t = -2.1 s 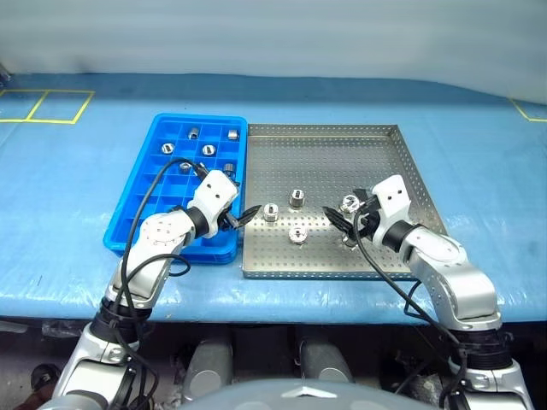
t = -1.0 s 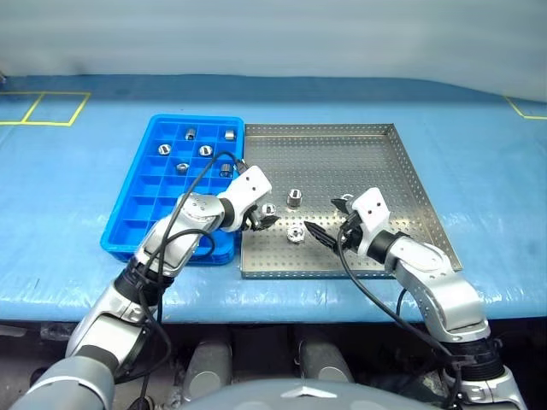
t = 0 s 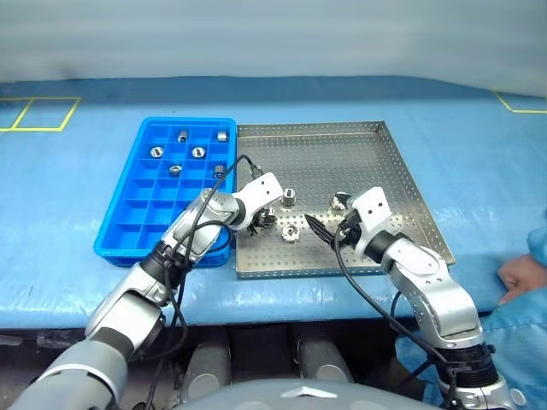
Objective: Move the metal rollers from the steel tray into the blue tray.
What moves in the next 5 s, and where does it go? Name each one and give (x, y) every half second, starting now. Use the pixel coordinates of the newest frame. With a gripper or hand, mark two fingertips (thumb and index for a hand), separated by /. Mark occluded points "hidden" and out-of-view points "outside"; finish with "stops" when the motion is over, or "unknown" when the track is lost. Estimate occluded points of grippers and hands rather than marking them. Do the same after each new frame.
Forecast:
metal roller: (268, 214) (214, 173) hidden hidden (146, 190) (140, 193) (140, 193) (140, 193) (140, 193) (134, 196) (130, 198)
metal roller: (288, 197) (291, 197) (302, 199) (300, 199) (294, 198) (288, 197) (292, 200) (315, 205) (313, 213) (324, 221) (328, 225)
metal roller: (290, 232) (292, 233) (302, 236) (300, 235) (295, 234) (290, 232) (290, 232) (290, 232) (290, 232) (287, 232) (285, 231)
metal roller: hidden (371, 220) (381, 225) (379, 224) hidden hidden hidden hidden hidden hidden hidden
left gripper: (261, 209)/(276, 220) (205, 171)/(224, 172) (144, 178)/(166, 179) (166, 174)/(198, 174) (270, 179)/(296, 190) (278, 193)/(296, 205) (276, 193)/(293, 203) (275, 189)/(297, 201) (282, 189)/(304, 202) (305, 196)/(324, 212) (311, 201)/(328, 220)
right gripper: (304, 214)/(335, 195) (285, 220)/(313, 195) (281, 214)/(308, 190) (286, 220)/(313, 197) (300, 221)/(328, 198) (303, 224)/(331, 201) (301, 222)/(329, 199) (300, 222)/(329, 199) (301, 221)/(330, 198) (306, 225)/(335, 202) (307, 226)/(337, 203)
human hand: (499, 303)/(504, 280) (498, 284)/(494, 275) (511, 296)/(506, 286) (485, 266)/(481, 257) (373, 165)/(371, 155) (295, 200)/(291, 186) (293, 197)/(292, 184) (334, 196)/(327, 186) (410, 181)/(405, 173) (477, 240)/(468, 228) (503, 264)/(491, 250)

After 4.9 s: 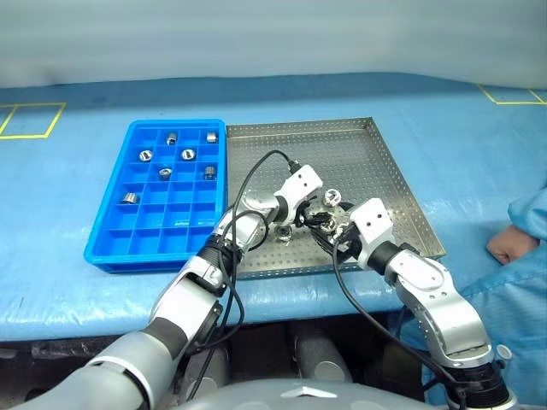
metal roller: (129, 199) (134, 196) (138, 194) (138, 194) (141, 192) (152, 187) (153, 187) (150, 189) stops
metal roller: (327, 225) (330, 226) (332, 227) (332, 227) (333, 227) hidden hidden hidden (340, 229) (339, 229) (322, 215)
metal roller: (284, 231) (287, 231) (290, 231) (287, 227) (233, 190) hidden hidden hidden (137, 236) stops
metal roller: (332, 198) (335, 200) (338, 201) (338, 201) (340, 201) hidden (352, 205) (349, 204) stops
metal roller: (341, 232) (341, 236) (342, 238) (342, 238) hidden hidden hidden hidden (356, 237) (353, 238) (337, 225)
metal roller: hidden hidden hidden hidden (368, 217) (377, 223) (377, 224) (374, 223) (372, 222) (371, 221) hidden
left gripper: (315, 198)/(332, 216) (299, 211)/(314, 232) (286, 221)/(299, 244) (286, 219)/(294, 230) (229, 184)/(243, 193) (131, 206)/(151, 206) (161, 209)/(184, 214) (215, 203)/(237, 214) (250, 199)/(273, 214) (250, 204)/(270, 218) (270, 192)/(289, 206)
right gripper: (309, 227)/(338, 203) (304, 224)/(334, 203) (300, 221)/(331, 203) (301, 221)/(331, 203) (298, 232)/(326, 210) (292, 227)/(317, 203) (307, 232)/(331, 211) (329, 239)/(350, 221) (341, 246)/(363, 230) (345, 246)/(361, 232) (328, 230)/(346, 218)
human hand: (501, 262)/(490, 249) (507, 268)/(494, 253) (513, 274)/(498, 257) (511, 273)/(497, 256) (514, 276)/(500, 259) (524, 289)/(511, 272) (524, 289)/(511, 272) (520, 286)/(507, 269) (518, 284)/(504, 267) stops

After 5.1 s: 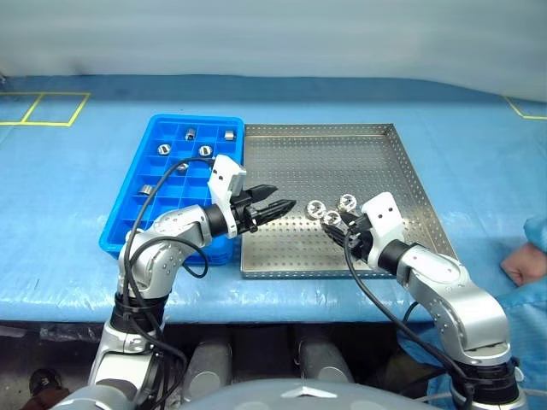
metal roller: (315, 210) (308, 207) (297, 208) (292, 210) (294, 209) (287, 204) (229, 192) (185, 192) (163, 199) hidden hidden
metal roller: (332, 220) (325, 215) (315, 216) (311, 220) (314, 217) (322, 207) (327, 197) (331, 192) (330, 193) (309, 189) (241, 177)
left gripper: (278, 188)/(297, 202) (286, 202)/(303, 222) (288, 202)/(304, 221) (288, 200)/(304, 218) (290, 202)/(305, 215) (280, 201)/(298, 205) (220, 190)/(239, 193) (175, 191)/(195, 193) (156, 196)/(177, 197) (170, 189)/(200, 190) (206, 203)/(233, 220)
right gripper: (321, 224)/(340, 213) (315, 221)/(333, 210) (305, 223)/(322, 209) (300, 226)/(317, 212) (302, 224)/(320, 209) (313, 215)/(328, 197) (317, 203)/(336, 189) (320, 197)/(341, 185) (319, 197)/(341, 186) (299, 195)/(319, 182) (235, 185)/(251, 170)

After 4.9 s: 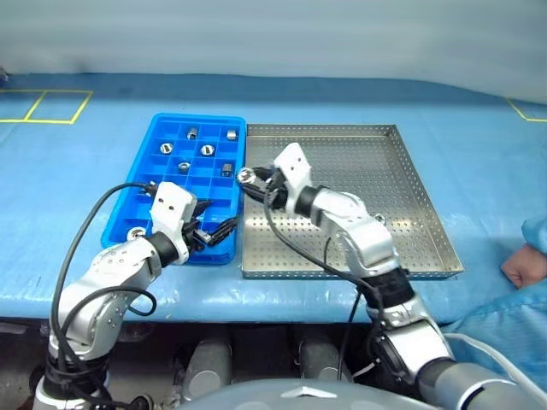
metal roller: (149, 189) (165, 182) (171, 181) (158, 185) (147, 190) (149, 189) (150, 188) (154, 186) (156, 185) (158, 184) (162, 183)
metal roller: hidden (179, 207) (184, 205) (174, 209) (164, 213) (166, 212) hidden (170, 210) (173, 210) (174, 209) (177, 208)
metal roller: hidden (363, 210) (368, 213) hidden (349, 207) (349, 206) (320, 193) (253, 197) (232, 204) (220, 208) (205, 214)
metal roller: (246, 177) (220, 179) (220, 183) (208, 182) hidden (270, 192) (308, 227) hidden hidden hidden (314, 229)
metal roller: (375, 222) (389, 230) (394, 233) hidden hidden hidden (377, 223) (379, 225) (381, 226) (383, 227) (386, 229)
left gripper: (211, 202)/(238, 220) (185, 208)/(215, 223) (192, 204)/(224, 218) (224, 195)/(253, 209) (240, 191)/(267, 206) (234, 192)/(262, 207) (209, 181)/(236, 194) (155, 177)/(186, 187) (149, 184)/(181, 193) (144, 190)/(177, 199) (132, 192)/(166, 201)
right gripper: (240, 184)/(256, 169) (214, 187)/(231, 173) (221, 164)/(245, 148) (291, 178)/(317, 171) (332, 203)/(351, 192) (338, 205)/(355, 194) (309, 197)/(329, 188) (239, 202)/(262, 189) (222, 212)/(242, 197) (210, 217)/(230, 202) (196, 222)/(215, 206)
human hand: (520, 287)/(504, 270) (533, 306)/(521, 288) (536, 270)/(522, 247) (302, 141)/(297, 129) (202, 163)/(196, 157) (273, 188)/(262, 181) (352, 111)/(349, 106) outside outside outside outside

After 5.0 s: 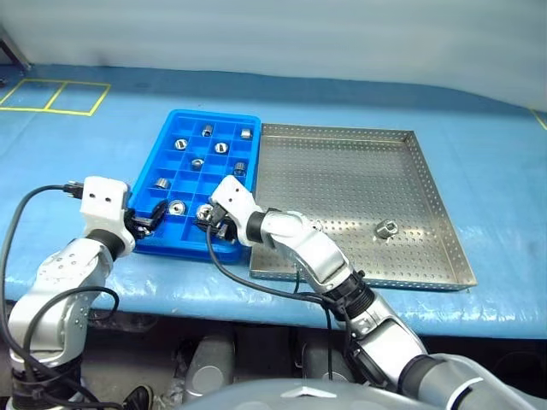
metal roller: (162, 183) (162, 183) (164, 182) (159, 184) (150, 188) (150, 188) (150, 188) (156, 185) (163, 183) (159, 184) (154, 186)
metal roller: (177, 208) (178, 207) (179, 207) hidden (166, 212) (166, 212) (166, 212) (172, 209) (178, 207) (174, 209) (170, 210)
metal roller: (205, 214) (201, 225) (199, 234) hidden hidden hidden hidden (192, 238) (198, 235) hidden hidden
metal roller: (386, 229) (387, 229) (389, 231) hidden hidden (373, 225) (371, 223) (257, 185) (236, 203) (227, 209) (220, 213)
left gripper: (132, 192)/(166, 201) (133, 193)/(167, 201) (137, 192)/(171, 201) (218, 190)/(246, 204) (227, 190)/(255, 203) (227, 191)/(255, 205) (224, 191)/(251, 204) (157, 181)/(189, 190) (156, 187)/(189, 196) (196, 191)/(225, 205) (222, 193)/(249, 208)
right gripper: (196, 222)/(215, 206) (191, 230)/(211, 215) (188, 234)/(209, 218) (300, 193)/(325, 185) (338, 209)/(363, 203) (356, 218)/(379, 214) (362, 220)/(381, 217) (244, 190)/(266, 178) (225, 203)/(249, 186) (260, 216)/(284, 204) (287, 230)/(310, 220)

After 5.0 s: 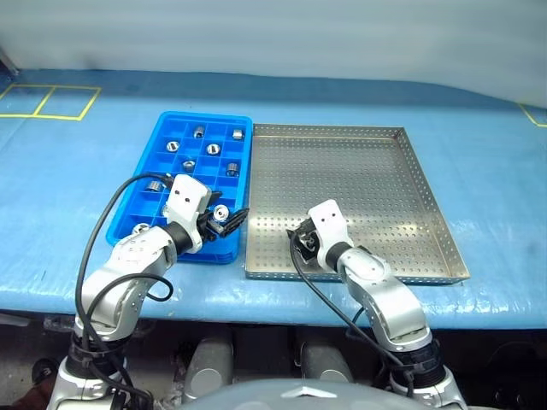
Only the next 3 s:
metal roller: (154, 186) (151, 187) (154, 186) (175, 179) (181, 177) hidden (151, 188)
metal roller: (170, 210) (168, 211) hidden (192, 202) (194, 202) (190, 204) (167, 212)
metal roller: (141, 231) (139, 231) hidden (166, 220) hidden hidden hidden
metal roller: hidden hidden (190, 237) (205, 232) (209, 230) (205, 231) hidden
metal roller: (309, 233) (308, 231) (258, 179) (221, 180) (225, 182) (218, 185) hidden
metal roller: (220, 213) (217, 213) (220, 212) (237, 210) (242, 208) (236, 208) (217, 212)
left gripper: (222, 193)/(249, 208) (219, 195)/(244, 211) (184, 206)/(213, 219) (177, 216)/(209, 227) (185, 215)/(216, 225) (202, 184)/(232, 197) (218, 182)/(244, 199)
right gripper: (287, 230)/(310, 220) (297, 232)/(315, 222) (250, 185)/(267, 173) (214, 187)/(230, 173) (217, 178)/(237, 165) (315, 186)/(344, 172) (337, 196)/(370, 176)

